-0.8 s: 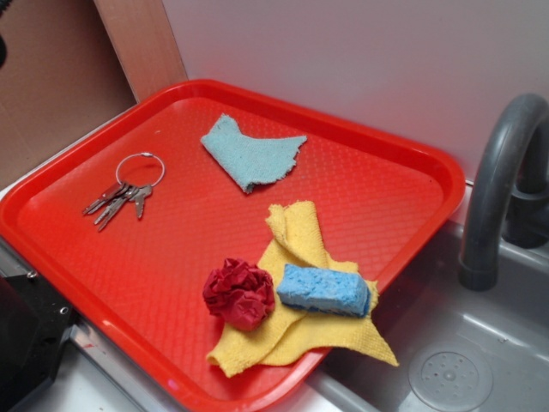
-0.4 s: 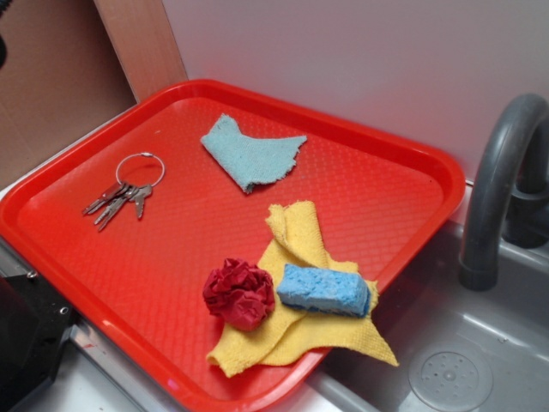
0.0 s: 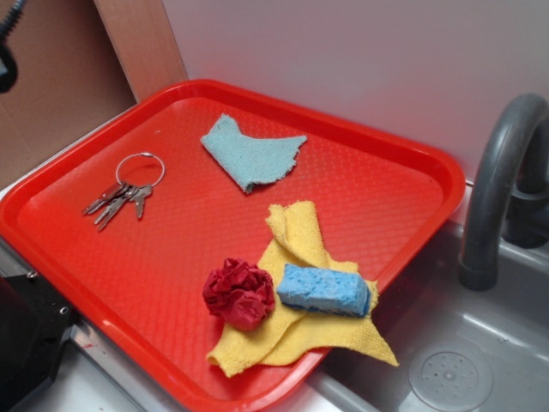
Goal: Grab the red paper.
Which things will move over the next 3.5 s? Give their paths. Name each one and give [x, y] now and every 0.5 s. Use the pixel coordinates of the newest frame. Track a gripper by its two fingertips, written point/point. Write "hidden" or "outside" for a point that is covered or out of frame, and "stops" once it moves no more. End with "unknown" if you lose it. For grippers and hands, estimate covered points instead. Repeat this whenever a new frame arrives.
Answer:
crumpled red paper: [238, 294] [238, 294] [238, 294] [237, 294] [235, 300] [216, 280] [107, 159] [51, 96]
yellow cloth: [297, 302] [297, 302] [297, 302] [296, 304] [293, 310] [284, 308] [248, 303] [248, 303]
blue sponge: [323, 291] [323, 291] [323, 291] [322, 292] [319, 294] [313, 295] [284, 296] [284, 296]
robot's right gripper: outside/[5, 55] [101, 58]/[80, 105] [191, 151]/[175, 206] [257, 233]/[237, 289] [264, 265]/[242, 318] [242, 260]/[227, 307] [131, 123]/[142, 148] [48, 50]/[81, 63]

